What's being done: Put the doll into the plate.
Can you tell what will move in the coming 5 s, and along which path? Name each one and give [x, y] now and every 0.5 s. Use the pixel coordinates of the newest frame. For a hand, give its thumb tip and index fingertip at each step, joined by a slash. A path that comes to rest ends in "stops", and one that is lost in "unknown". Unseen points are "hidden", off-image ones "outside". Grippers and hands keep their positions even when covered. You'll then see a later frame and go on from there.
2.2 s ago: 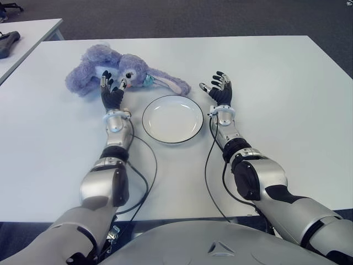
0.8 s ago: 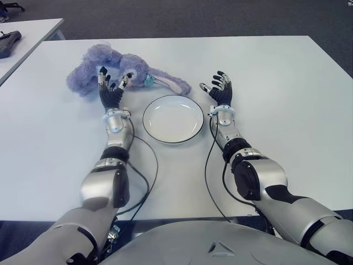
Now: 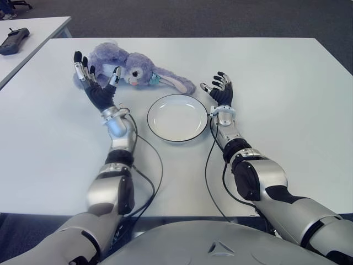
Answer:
purple plush rabbit doll: [125, 70] [125, 70] [123, 70] [119, 71] [115, 71] stops
left robot hand: [119, 68]/[78, 52] [117, 66]/[69, 49] [114, 66]/[64, 49] [110, 67]/[62, 49] [106, 74]/[61, 53] [96, 83]/[51, 61] [89, 91]/[45, 68] [91, 95]/[49, 70] [94, 95]/[55, 67] [91, 90]/[55, 58] [86, 82]/[53, 48]

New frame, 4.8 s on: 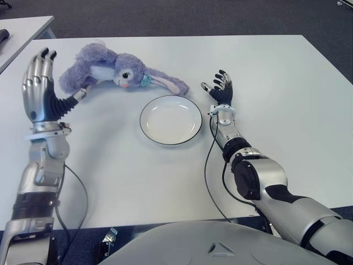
left robot hand: [90, 86]/[55, 52] [78, 74]/[49, 41] [70, 61]/[46, 25] [72, 55]/[55, 18] [77, 55]/[63, 20] [82, 54]/[72, 20] [89, 54]/[80, 22] [96, 55]/[89, 24] [104, 57]/[98, 25] [111, 57]/[104, 27] [114, 58]/[108, 30]

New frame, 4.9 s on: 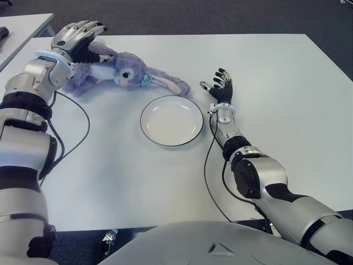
left robot hand: [114, 57]/[107, 29] [119, 63]/[114, 36] [124, 67]/[120, 42] [129, 72]/[124, 48] [131, 74]/[126, 52] [129, 79]/[126, 56] [127, 79]/[126, 57] [123, 77]/[126, 58] [119, 74]/[125, 58] [118, 73]/[123, 57] [118, 72]/[122, 56]
right robot hand: [201, 83]/[219, 69] [201, 83]/[219, 69] [204, 82]/[218, 69] [205, 81]/[218, 70] stops

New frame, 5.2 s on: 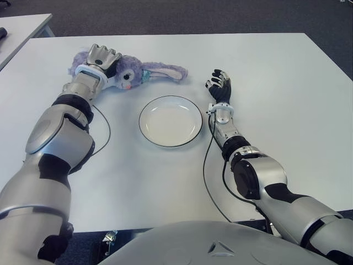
purple plush rabbit doll: [115, 75] [115, 75] [115, 74] [116, 74] [116, 74] [116, 74] [116, 75] [114, 78] [113, 83] stops
left robot hand: [118, 72]/[121, 56] [119, 71]/[120, 55] [122, 72]/[121, 54] [124, 72]/[119, 54] [124, 72]/[118, 54] [124, 72]/[117, 56] [124, 73]/[115, 57] [125, 74]/[114, 58] [126, 75]/[114, 59] [127, 77]/[114, 61] [128, 79]/[115, 62]

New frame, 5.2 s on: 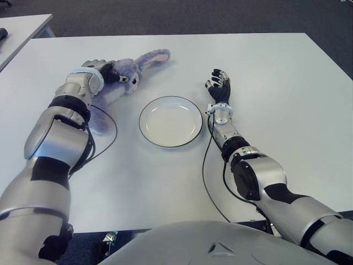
purple plush rabbit doll: [113, 86] [113, 85] [113, 84] [112, 84] [112, 83] [111, 82] [110, 81] [108, 80] [106, 78] [101, 76] [102, 75]
left robot hand: [129, 79]/[116, 63] [128, 79]/[116, 63] [127, 77]/[117, 63] [125, 76]/[115, 64] [123, 76]/[113, 64] [121, 75]/[110, 64] [118, 74]/[108, 63] [115, 72]/[105, 62] [111, 70]/[101, 61] [105, 67]/[96, 57] [105, 65]/[97, 55]

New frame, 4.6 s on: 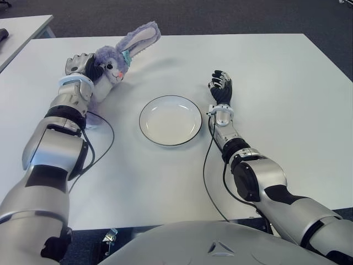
purple plush rabbit doll: [100, 76] [102, 75] [112, 68] [124, 66] [133, 65] [139, 68] [143, 71] [148, 71] [151, 74] [154, 79] [160, 83]
left robot hand: [104, 67]/[94, 56] [106, 65]/[97, 54] [116, 58]/[110, 45] [129, 54]/[124, 40] [138, 52]/[135, 37] [144, 55]/[143, 38] [149, 57]/[149, 40] [155, 55]/[156, 39] [159, 58]/[163, 42] [164, 63]/[168, 48] [171, 67]/[176, 52]

